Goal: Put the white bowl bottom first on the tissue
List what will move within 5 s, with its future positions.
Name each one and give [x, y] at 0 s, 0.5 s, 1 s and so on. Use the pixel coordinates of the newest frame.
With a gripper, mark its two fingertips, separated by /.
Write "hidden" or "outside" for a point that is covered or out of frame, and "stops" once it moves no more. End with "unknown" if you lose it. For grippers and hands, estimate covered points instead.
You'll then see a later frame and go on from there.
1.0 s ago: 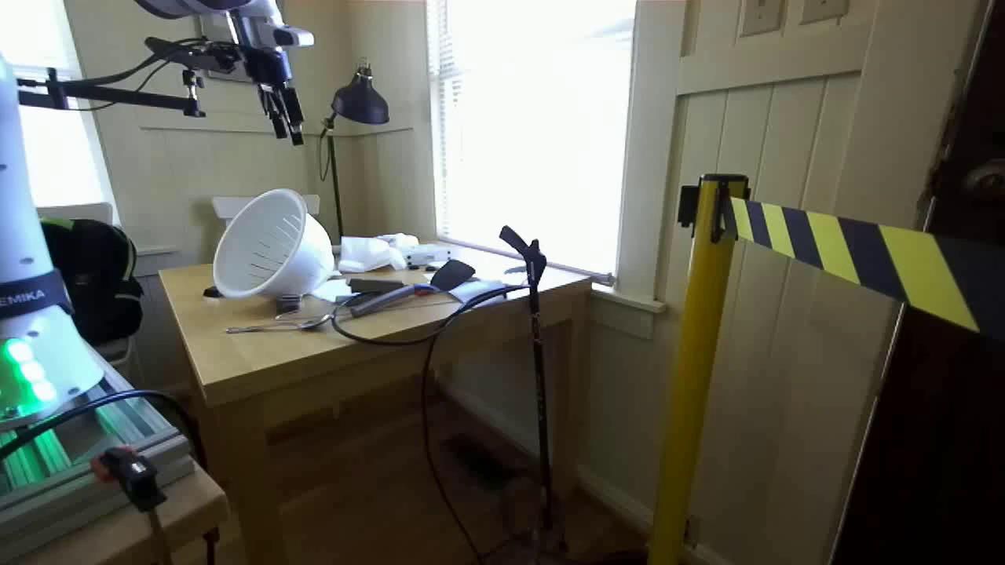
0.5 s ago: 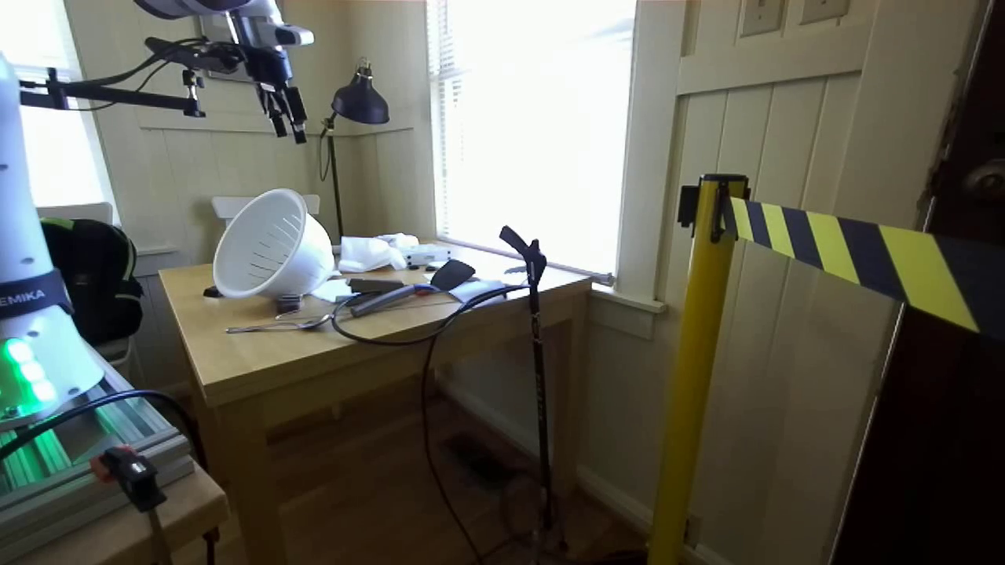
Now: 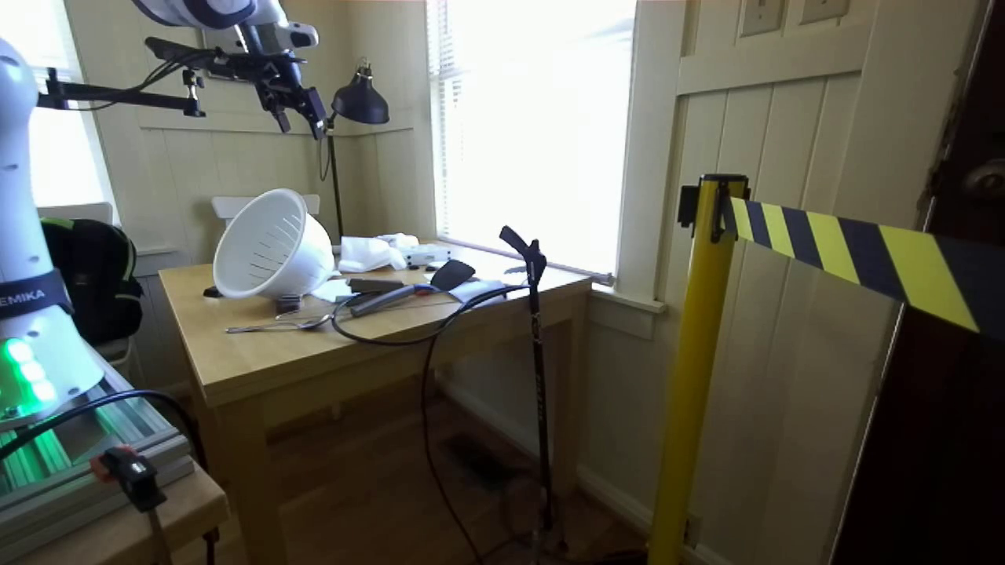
gripper: [317, 138]/[287, 131] [310, 144]/[274, 135] [296, 157]/[255, 149] [298, 170]/[252, 168] [308, 187]/[265, 190] [309, 190]/[266, 193] [309, 204]/[275, 207] [304, 208]/[292, 209] [297, 200]/[291, 201] [307, 192]/[301, 190] [339, 209]/[334, 207]

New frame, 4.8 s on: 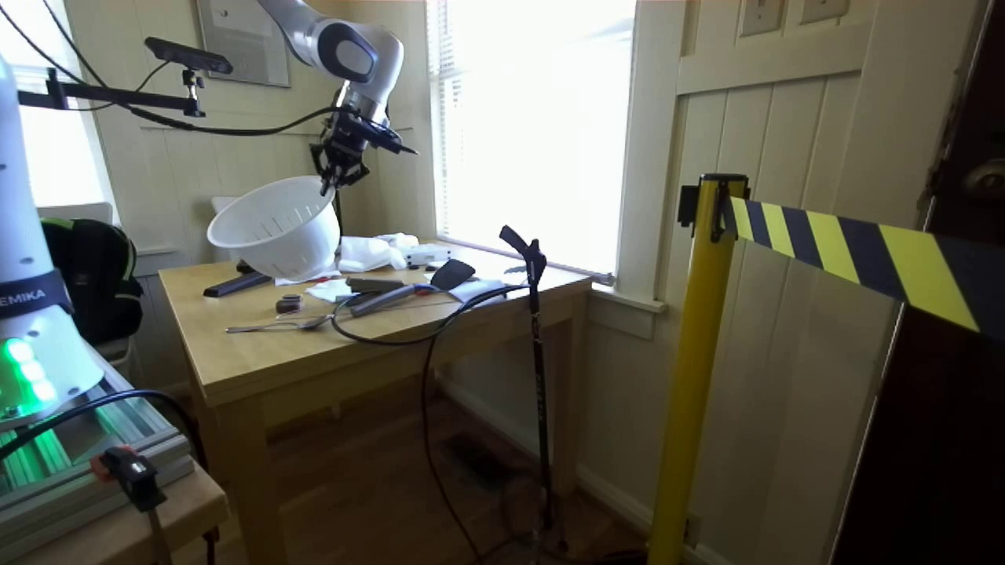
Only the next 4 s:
white slotted bowl: [278, 229] [300, 248] [306, 251] [317, 254] [340, 254] [365, 248] [376, 247] stops
gripper: [328, 198]/[322, 196] [347, 221]/[342, 218] [350, 221]/[345, 219] [364, 228]/[359, 225] [381, 228]/[377, 225] [401, 228]/[398, 225] [403, 232]/[401, 228] [404, 225]/[390, 211] [368, 177]/[341, 162]

